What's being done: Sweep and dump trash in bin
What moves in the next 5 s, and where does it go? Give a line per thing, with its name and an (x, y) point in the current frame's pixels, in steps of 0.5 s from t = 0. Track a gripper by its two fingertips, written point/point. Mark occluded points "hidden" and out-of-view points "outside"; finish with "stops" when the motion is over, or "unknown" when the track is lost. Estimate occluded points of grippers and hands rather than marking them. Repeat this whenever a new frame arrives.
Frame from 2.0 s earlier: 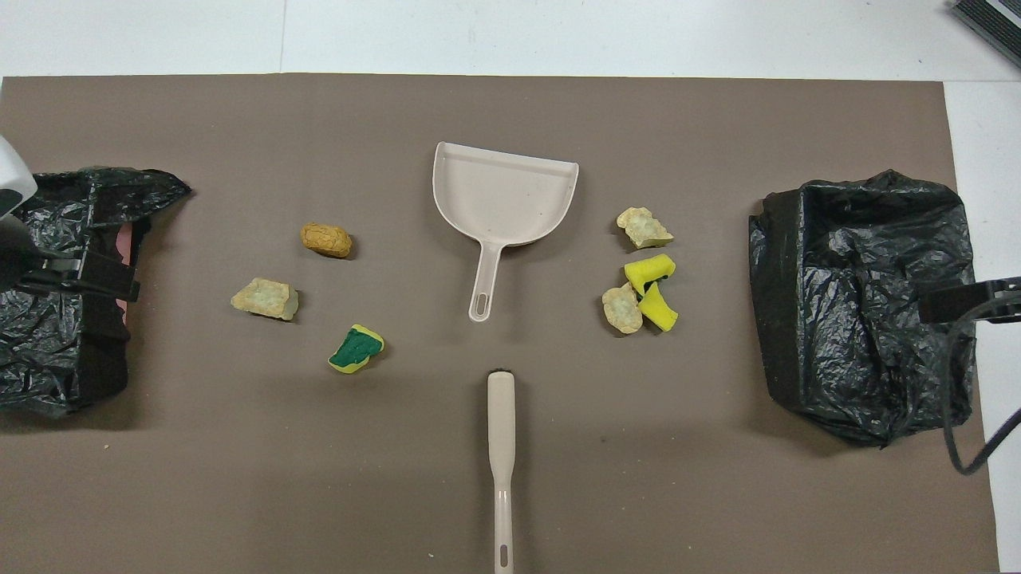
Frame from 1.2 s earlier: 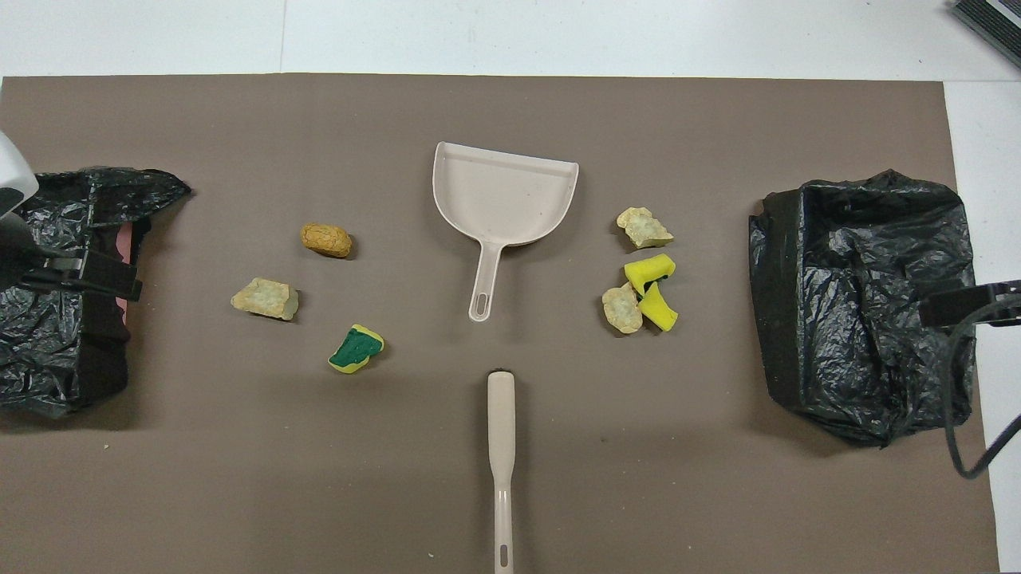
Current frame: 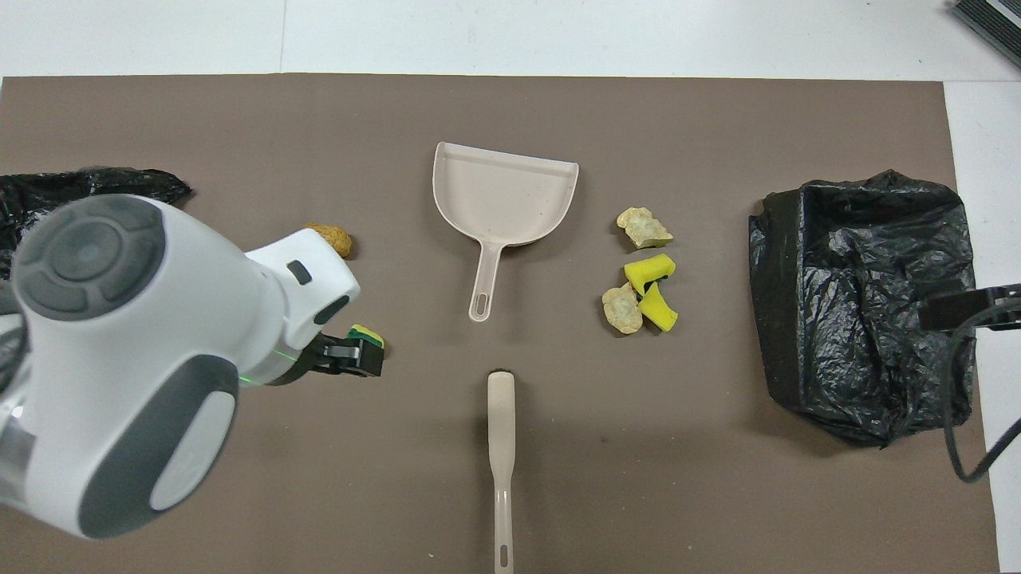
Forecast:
beige hand brush: (501, 470) (501, 470) (501, 470) (501, 470) (501, 470) (502, 469) (475, 458) (399, 420) (297, 362) (210, 331) (194, 327)
robot's left gripper: (355, 362)/(276, 354) (453, 427)/(380, 421) (512, 473)/(447, 470) (532, 509)/(470, 503) (532, 509)/(470, 505) (514, 501)/(490, 500) (495, 486)/(477, 486) (414, 448)/(396, 453) (318, 388)/(299, 395) (222, 358)/(203, 363) (202, 357)/(185, 360)
robot's right gripper: outside/(928, 317) outside/(928, 318) outside/(928, 319) (1019, 314)/(928, 321) outside/(928, 321) outside/(931, 331) outside/(931, 332) (945, 315)/(856, 330) (700, 283)/(628, 285) (539, 290)/(477, 276) (518, 273)/(461, 261)

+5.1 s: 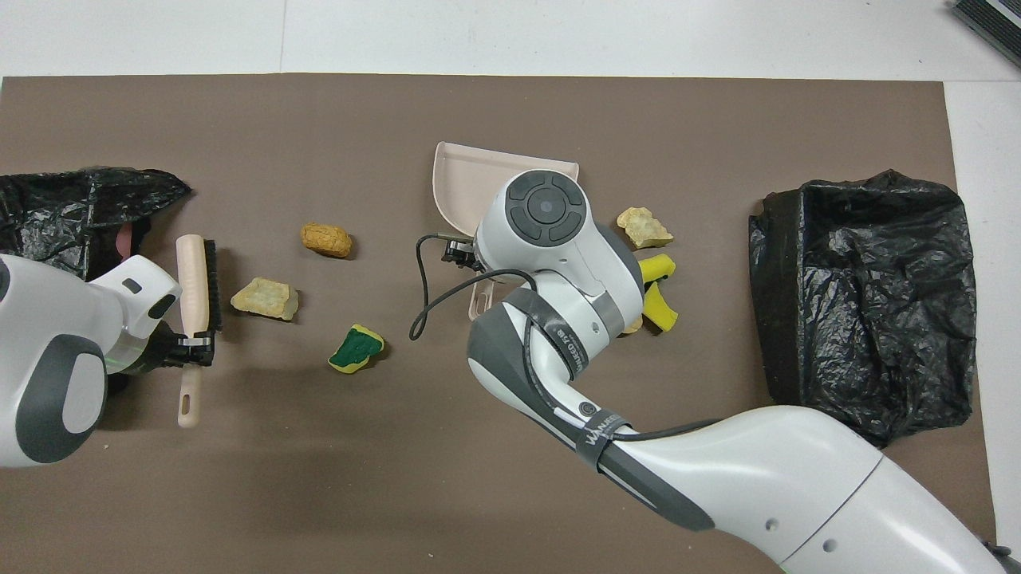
beige dustpan: (503, 210) (506, 213) (509, 243) (510, 294) (484, 328) (468, 353) stops
beige hand brush: (193, 327) (249, 334) (269, 310) (262, 261) (275, 220) (270, 239) (261, 283) (284, 321) (351, 359) (409, 387) (374, 351)
orange-brown nugget: (327, 239) (327, 239) (326, 239) (324, 238) (330, 207) (334, 223) (340, 257) (363, 281) (423, 305) (487, 336) (490, 335)
pale yellow wedge chunk: (266, 298) (306, 296) (332, 295) (332, 295) (332, 295) (332, 295) (332, 303) (349, 326) (400, 348) (462, 376) (463, 376)
green and yellow sponge piece: (356, 348) (356, 348) (356, 348) (356, 348) (356, 348) (356, 348) (356, 350) (360, 361) (373, 383) (422, 406) (423, 405)
robot's left gripper: (204, 356)/(187, 359) (255, 364)/(239, 361) (258, 352)/(241, 348) (259, 294)/(243, 291) (269, 250)/(255, 243) (246, 269)/(235, 258) (239, 317)/(228, 306) (260, 353)/(248, 343) (342, 389)/(329, 381) (404, 417)/(389, 409) (378, 385)/(361, 380)
robot's right gripper: (517, 273)/(463, 261) (497, 278)/(478, 274) (530, 305)/(509, 308) (598, 343)/(582, 359) (571, 356)/(562, 375) (555, 377)/(547, 396) (552, 390)/(543, 408) stops

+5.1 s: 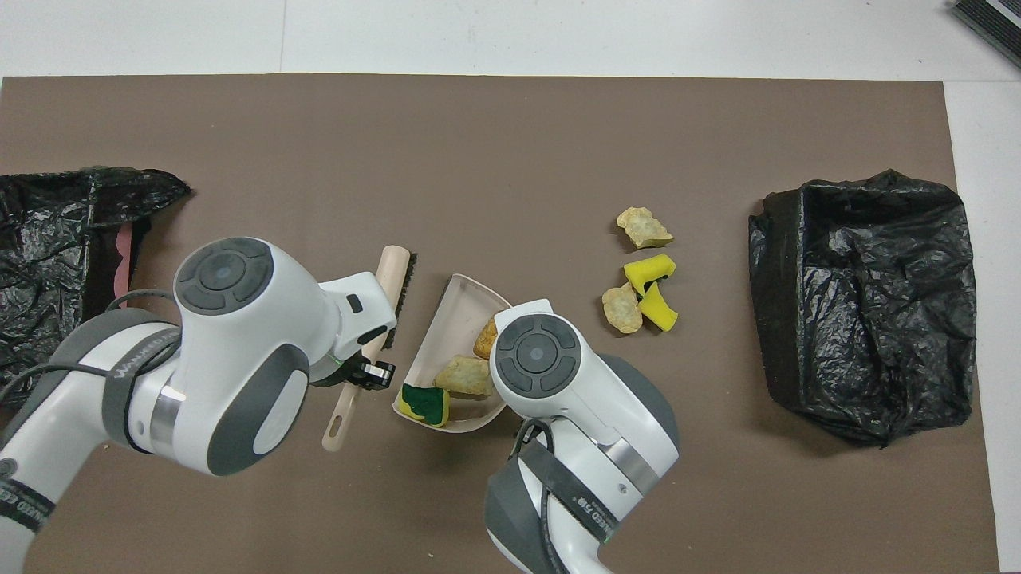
beige dustpan: (467, 360) (543, 327) (717, 296) (882, 306) (951, 314) (955, 315) (952, 316) (923, 312) (809, 295) (653, 262) (523, 218)
beige hand brush: (367, 344) (334, 343) (372, 393) (417, 438) (434, 454) stops
orange-brown nugget: (490, 335) (560, 300) (728, 264) (889, 269) (942, 273) (876, 278) (821, 282) (823, 281) hidden hidden (823, 281)
pale yellow wedge chunk: (463, 376) (533, 345) (704, 314) (863, 323) (927, 328) (888, 329) (849, 329) (849, 328) hidden hidden (849, 328)
green and yellow sponge piece: (423, 405) (490, 375) (661, 351) (827, 364) (902, 372) (890, 376) (867, 381) (863, 383) hidden hidden (863, 383)
robot's left gripper: (366, 378)/(350, 374) (338, 376)/(321, 375) (377, 420)/(360, 422) (433, 469)/(417, 470) (447, 455)/(404, 460) (379, 363)/(319, 366) (284, 276)/(221, 275) (185, 270)/(113, 267) (135, 276)/(51, 270) (132, 290)/(48, 284) (133, 291)/(49, 285)
robot's right gripper: (554, 389)/(545, 408) (633, 354)/(625, 374) (820, 308)/(815, 330) outside outside outside outside outside (932, 336)/(917, 361) (667, 358)/(643, 367) (527, 294)/(505, 294)

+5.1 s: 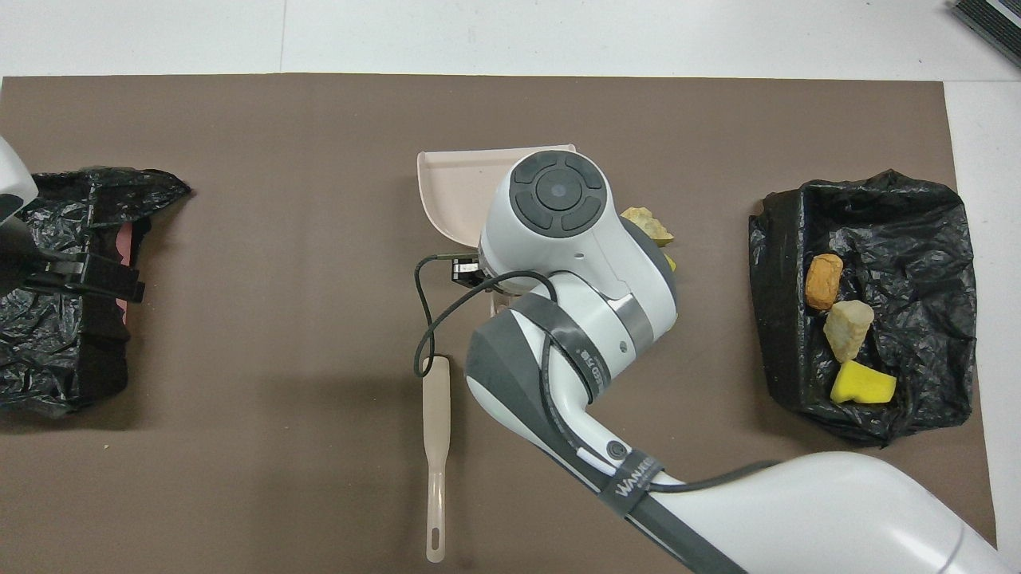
beige dustpan: (499, 210) (463, 203) (459, 208) (456, 212) (456, 212) (456, 212) (456, 212) (456, 212) (452, 212) (432, 204) (406, 195)
beige hand brush: (436, 456) (436, 456) (436, 456) (436, 456) (436, 456) (436, 456) (436, 456) (436, 456) (452, 450) (535, 408) (633, 343)
robot's left gripper: (133, 291)/(49, 285) (137, 292)/(52, 285) (140, 293)/(56, 286) (146, 286)/(62, 279) (266, 257)/(191, 252) (389, 251)/(322, 251) (454, 257)/(392, 259) (478, 274)/(420, 276) (459, 276)/(439, 277) (432, 268)/(412, 268) (398, 254)/(378, 253)
robot's right gripper: (511, 285)/(490, 285) (469, 273)/(449, 271) (468, 277)/(438, 275) (484, 326)/(414, 326) (471, 461)/(402, 475) (468, 487)/(406, 502) (473, 499)/(415, 515) (457, 504)/(433, 510) (473, 500)/(456, 505) (553, 469)/(535, 473) (661, 394)/(642, 397)

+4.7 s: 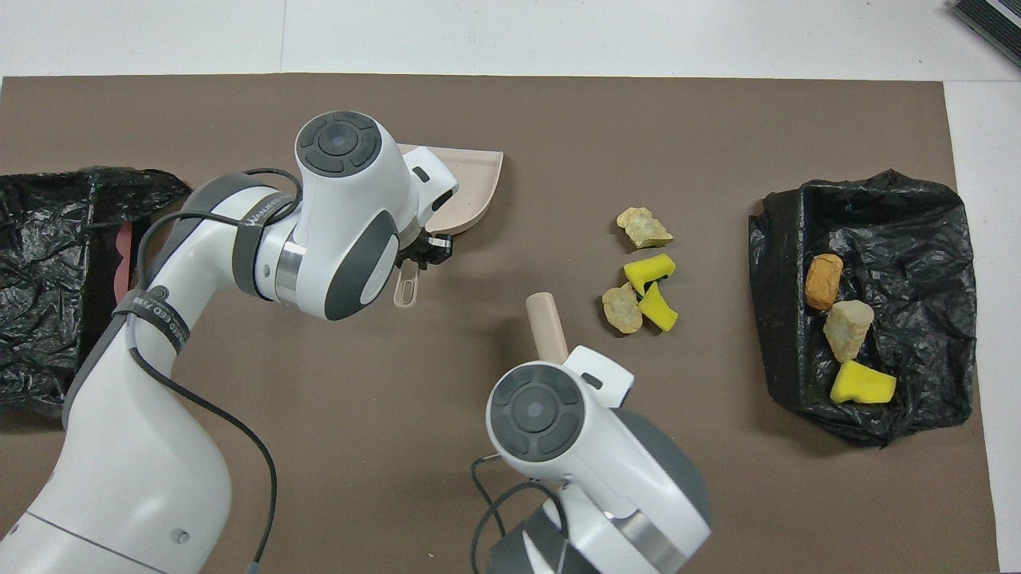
beige dustpan: (424, 201) (398, 193) (380, 190) (373, 189) (381, 191) (415, 213) (430, 239) (442, 281) (456, 319) (455, 330) (452, 330)
beige hand brush: (563, 394) (665, 320) (718, 276) (690, 297) (656, 324) (678, 334) (692, 364) (664, 373) (603, 387) (523, 394) (582, 355)
lumpy cream chunk: (643, 226) (643, 226) (643, 226) (632, 229) (598, 241) stops
striped bread piece: (621, 308) (621, 308) (621, 308) (611, 312) (579, 327) (574, 327) (574, 327) (574, 327) (538, 314) (464, 298) (463, 298)
long yellow sponge piece: (648, 271) (648, 271) (648, 271) (636, 277) (594, 295) (584, 295) (590, 293) (590, 293) (565, 292) (499, 281) (495, 279)
small yellow sponge piece: (657, 308) hidden (657, 308) (649, 313) (620, 329) (616, 333) (616, 333) (615, 333) (566, 336) (482, 344) (477, 346)
robot's left gripper: (421, 261)/(401, 260) (389, 252)/(370, 251) (368, 250)/(349, 249) (359, 248)/(340, 247) (368, 250)/(349, 249) (369, 282)/(350, 275) (351, 282)/(340, 264) (353, 297)/(351, 277) (368, 335)/(366, 315) (369, 352)/(365, 332) (370, 354)/(366, 334)
robot's right gripper: (590, 448)/(571, 452) (692, 369)/(673, 373) (741, 311)/(724, 317) (713, 337)/(697, 343) (664, 372)/(648, 376) (702, 385)/(683, 387) (712, 413)/(694, 415) (679, 419)/(662, 421) (615, 437)/(599, 439) (534, 450)/(518, 452) (604, 419)/(586, 424)

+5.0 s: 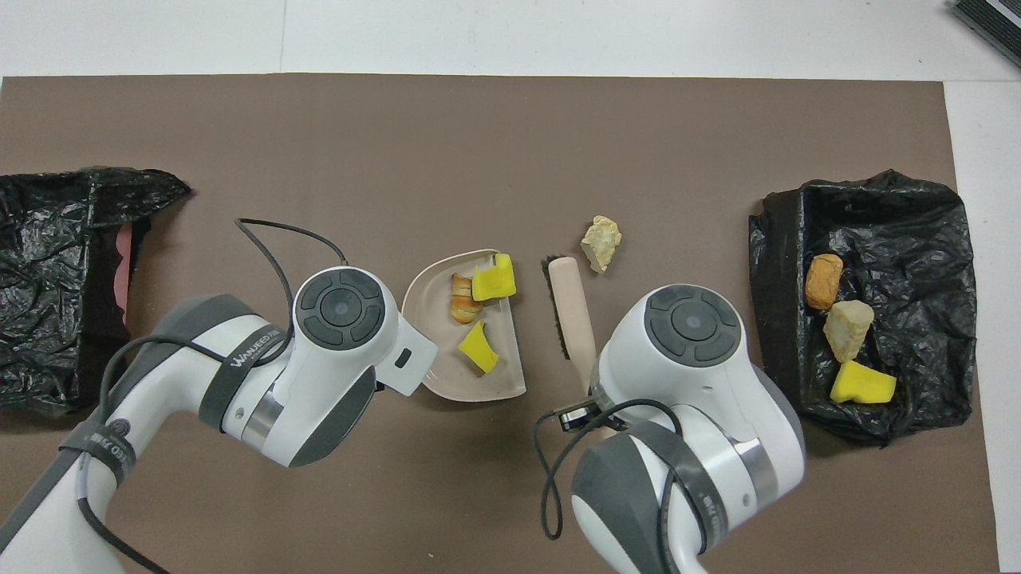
beige dustpan: (451, 330) (450, 332) (447, 346) (456, 343) (456, 340) (429, 305) (347, 259) (235, 233) (103, 265) (4, 291) (0, 290)
beige hand brush: (584, 354) (665, 284) (633, 302) (544, 374) (548, 375) (585, 379) (544, 427) (494, 467) stops
lumpy cream chunk: (600, 242) (593, 247) (570, 266) (486, 345) (489, 351) (455, 316) (373, 273) (260, 251) (124, 283) (18, 309) hidden
striped bread piece: (463, 298) (456, 300) (449, 314) (439, 325) (442, 327) (413, 293) (333, 247) (226, 222) (100, 241) (0, 254) hidden
long yellow sponge piece: (495, 279) (485, 278) (476, 290) (466, 302) (467, 303) (441, 268) (365, 220) (261, 193) (136, 224) (24, 250) (0, 252)
small yellow sponge piece: (477, 346) (475, 346) (472, 360) (466, 384) (463, 383) (434, 349) (347, 307) (228, 285) (153, 300) hidden hidden
robot's left gripper: (370, 354)/(365, 334) (369, 362)/(363, 342) (365, 387)/(358, 367) (377, 384)/(370, 365) (379, 373)/(374, 354) (347, 343)/(341, 324) (257, 293)/(253, 273) (124, 259)/(123, 237) outside outside outside
robot's right gripper: (609, 416)/(591, 422) (711, 308)/(696, 316) (663, 343)/(648, 351) (572, 424)/(557, 432) (573, 433)/(556, 440) (611, 452)/(591, 454) (566, 513)/(546, 515) (499, 534)/(481, 535) (502, 532)/(484, 532) (502, 527)/(484, 528) (507, 524)/(489, 525)

